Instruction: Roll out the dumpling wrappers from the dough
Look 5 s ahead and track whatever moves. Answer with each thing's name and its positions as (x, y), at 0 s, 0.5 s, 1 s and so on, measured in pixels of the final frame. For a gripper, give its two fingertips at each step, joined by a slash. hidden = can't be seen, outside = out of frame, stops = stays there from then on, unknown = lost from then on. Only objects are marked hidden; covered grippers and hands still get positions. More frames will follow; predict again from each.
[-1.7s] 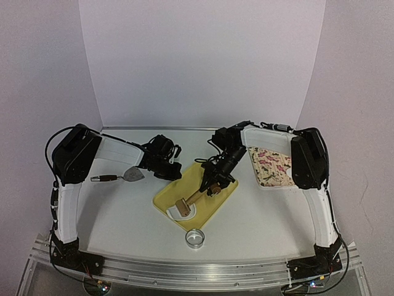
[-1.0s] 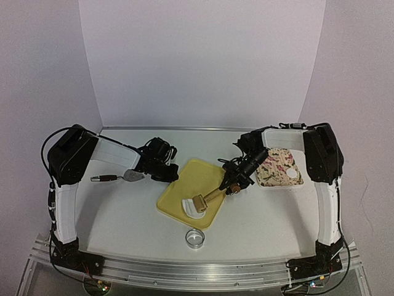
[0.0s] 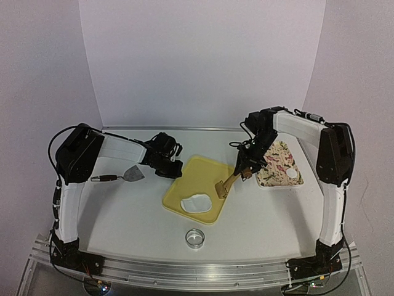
white dough: (196, 203) (197, 203) (198, 203) (200, 202) (204, 202) (205, 202) (206, 203) (207, 203) (210, 200) (215, 196) (202, 203)
wooden double-ended roller: (233, 180) (214, 185) (203, 189) (207, 191) (213, 191) (220, 190) (227, 189) (233, 188) (236, 184) (240, 179) (256, 168)
right gripper: (235, 175)/(241, 178) (215, 179)/(222, 182) (204, 183)/(211, 186) (210, 186)/(217, 189) (218, 186)/(224, 189) (225, 185)/(231, 188) (232, 184)/(238, 187) (237, 183)/(244, 186) (240, 180)/(247, 183) (243, 174)/(249, 177) (256, 161)/(262, 164)

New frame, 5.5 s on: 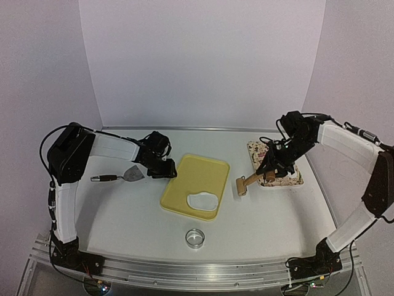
wooden double-ended roller: (255, 179) (254, 196) (250, 200) (244, 202) stops
metal ring cutter: (195, 238) (195, 238) (195, 238) (195, 238) (195, 238) (195, 238) (195, 235) (199, 220) (205, 200) (200, 197) (201, 200)
left gripper: (175, 177)/(177, 174) (173, 166)/(176, 163) (164, 181)/(167, 179) (162, 185)/(164, 182) (162, 184)/(164, 182) (159, 188)/(161, 185) (158, 186)/(161, 184) (166, 184)/(168, 182) (182, 181)/(184, 178) (190, 181)/(192, 178) (189, 183)/(191, 181)
right gripper: (257, 173)/(263, 177) (260, 192)/(266, 197) (264, 197)/(275, 205) (258, 193)/(268, 200) (216, 201)/(219, 203) (192, 231)/(196, 233) (198, 229)/(202, 230) (202, 217)/(206, 218) (208, 197)/(212, 199) (204, 194)/(207, 197) (204, 197)/(208, 199)

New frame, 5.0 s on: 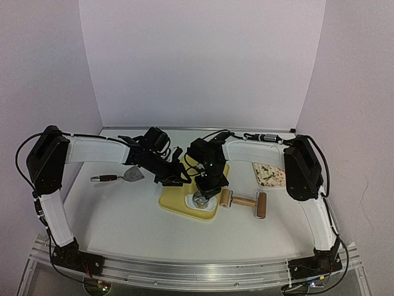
left gripper: (189, 183)/(191, 181) (191, 186)/(193, 183) (192, 192)/(194, 189) (193, 197)/(196, 194) stops

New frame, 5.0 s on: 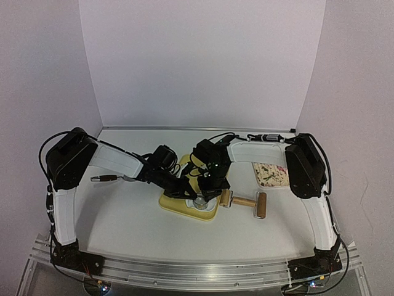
white dough: (201, 202) (200, 202) (199, 202) (199, 202) (199, 201) (196, 198) (194, 194) (195, 191) (197, 191) (200, 192) (201, 191)
left gripper: (195, 199)/(197, 197) (193, 199)/(197, 197) (192, 195)/(195, 192) (184, 199)/(186, 197) (189, 200)/(192, 198) (184, 195)/(186, 192) (182, 187)/(184, 184) (181, 184)/(183, 181) (189, 180)/(191, 177) (184, 181)/(186, 178) (184, 183)/(186, 180)
right gripper: (204, 199)/(208, 200) (204, 199)/(207, 200) (203, 199)/(207, 200) (203, 199)/(207, 200) (203, 198)/(207, 200) (203, 198)/(206, 200) (203, 198)/(206, 200) (203, 198)/(206, 200) (202, 199)/(206, 200) (202, 197)/(212, 195) (202, 183)/(215, 181)

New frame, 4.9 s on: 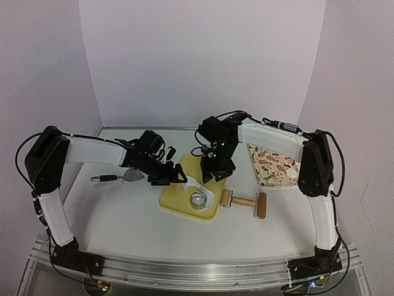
white dough: (201, 191) (201, 191) (202, 191) (204, 191) (207, 193) (213, 195) (213, 195) (213, 196) (214, 198) (217, 201) (218, 195)
left gripper: (185, 183)/(187, 180) (181, 184)/(183, 181) (183, 184)/(185, 182) (184, 185)/(187, 182) (188, 187)/(191, 184) (197, 192)/(199, 190) (198, 194)/(200, 192) (197, 197)/(200, 195) (196, 199)/(198, 197) (197, 200)/(199, 197) (197, 196)/(200, 194)
right gripper: (204, 183)/(217, 181) (199, 184)/(209, 181) (202, 186)/(210, 184) (205, 188)/(210, 188) (209, 189)/(212, 190) (214, 191)/(216, 192) (214, 191)/(216, 192) (214, 192)/(216, 192) (216, 195)/(219, 196) (218, 198)/(221, 198) (218, 186)/(221, 187)

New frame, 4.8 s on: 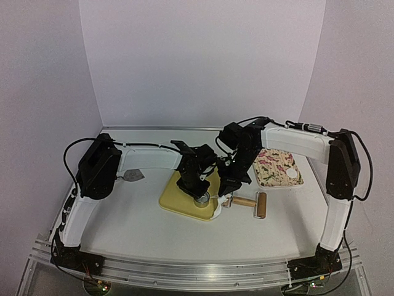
white dough: (219, 205) (217, 182) (215, 164) (211, 163) (208, 161) (205, 163) (203, 169) (201, 174) (201, 180) stops
left gripper: (197, 199)/(199, 197) (198, 191)/(202, 189) (199, 182)/(203, 180) (201, 173)/(205, 170) (203, 164)/(206, 161) (204, 160)/(206, 156) (204, 163)/(206, 159) (203, 165)/(206, 162) (198, 168)/(201, 165) (190, 174)/(192, 171) (187, 176)/(189, 173)
right gripper: (219, 196)/(222, 196) (216, 172)/(219, 172) (212, 153)/(217, 154) (204, 149)/(214, 153) (196, 145)/(211, 151) (193, 145)/(210, 152) (197, 150)/(213, 157) (201, 156)/(216, 162) (210, 167)/(224, 171) (208, 186)/(219, 186) (205, 193)/(211, 194)

